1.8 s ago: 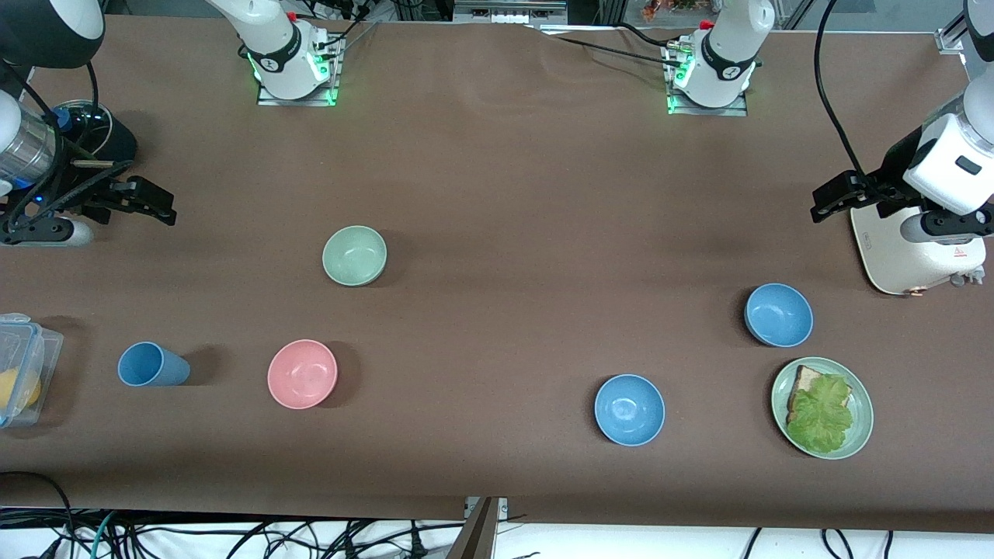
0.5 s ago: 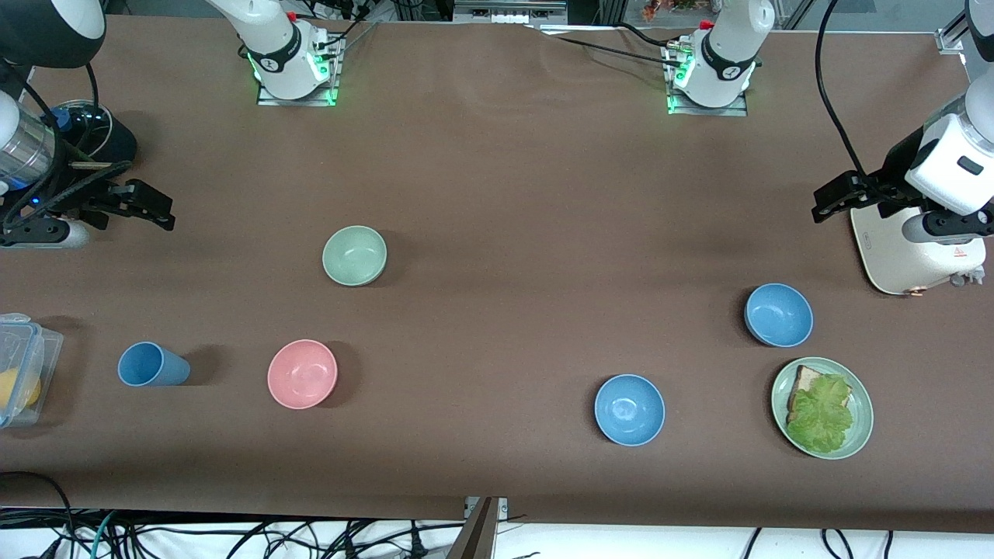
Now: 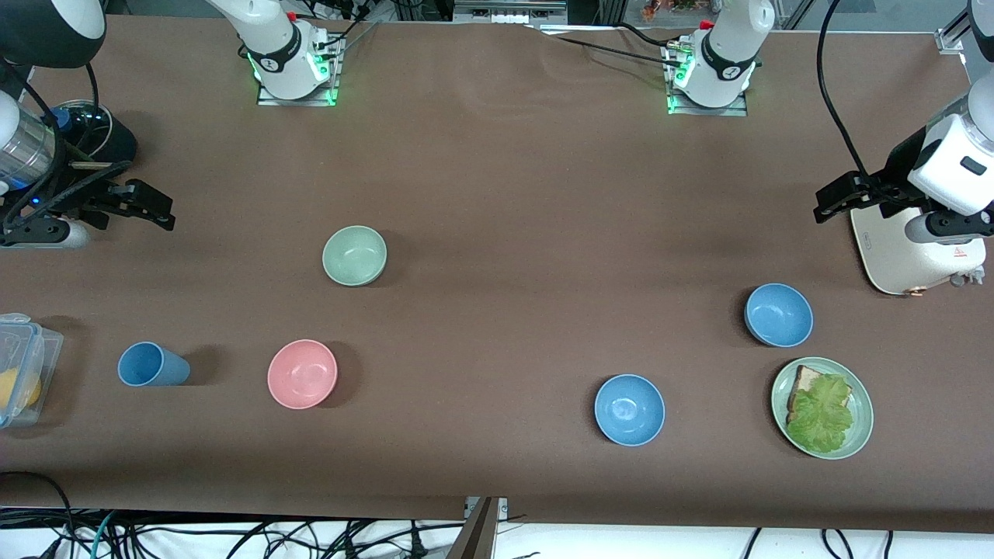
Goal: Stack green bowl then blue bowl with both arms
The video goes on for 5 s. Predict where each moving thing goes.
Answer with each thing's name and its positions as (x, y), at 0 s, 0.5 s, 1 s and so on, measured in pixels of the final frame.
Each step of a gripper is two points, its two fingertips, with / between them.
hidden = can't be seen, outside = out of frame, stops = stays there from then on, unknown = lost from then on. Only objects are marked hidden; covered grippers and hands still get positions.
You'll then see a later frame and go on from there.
green bowl: (354, 256) (354, 256) (354, 256) (354, 256) (354, 256) (354, 256) (354, 256) (354, 256) (358, 257) (366, 261) (428, 277)
robot's right gripper: (110, 223)/(170, 224) (110, 223)/(170, 224) (110, 223)/(170, 224) (110, 223)/(170, 224) (151, 231)/(208, 229) (233, 236)/(283, 231) (305, 227)/(347, 224) (310, 242)/(350, 241) (321, 255)/(350, 254) (336, 262)/(338, 262) (391, 280)/(394, 280)

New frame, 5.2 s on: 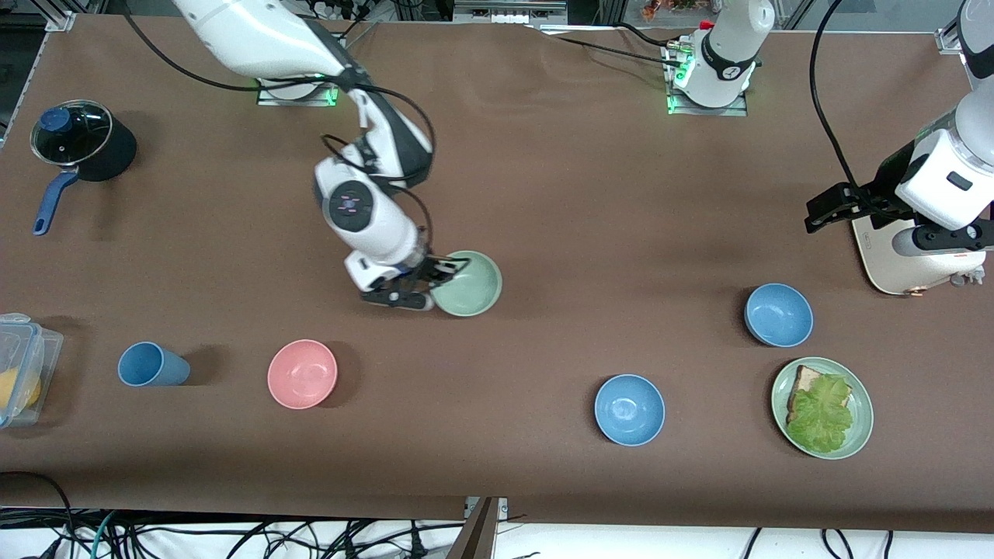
green bowl: (466, 284) (513, 281) stops
robot's left gripper: (810, 226)/(869, 222) (810, 226)/(870, 222) (812, 227)/(872, 222) (813, 227)/(872, 222) (814, 227)/(874, 222) (814, 227)/(874, 222) (822, 226)/(881, 220) (861, 283)/(907, 273) (827, 318)/(865, 313) (791, 317)/(823, 316) (791, 314)/(801, 314)
robot's right gripper: (439, 280)/(441, 281) (487, 275)/(490, 276) (458, 287)/(487, 295) (331, 293)/(378, 298) (193, 234)/(247, 235) (168, 200)/(224, 200) (151, 187)/(208, 183) (135, 183)/(193, 180) stops

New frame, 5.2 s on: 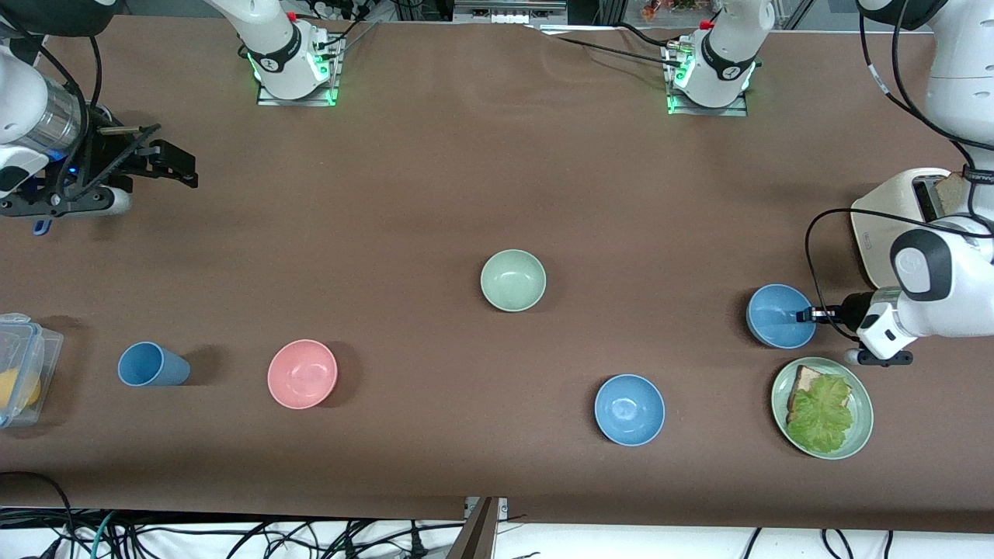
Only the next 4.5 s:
blue bowl: (781, 315) (695, 293) (607, 272) (528, 271) (514, 274) stops
robot's left gripper: (799, 316)/(801, 316) (776, 296)/(778, 296) (633, 267)/(635, 267) (537, 262)/(540, 262) (540, 273)/(554, 271) (563, 274)/(606, 266) (698, 268)/(750, 250) (772, 251)/(829, 239) (813, 209)/(871, 203) (814, 195)/(875, 192)

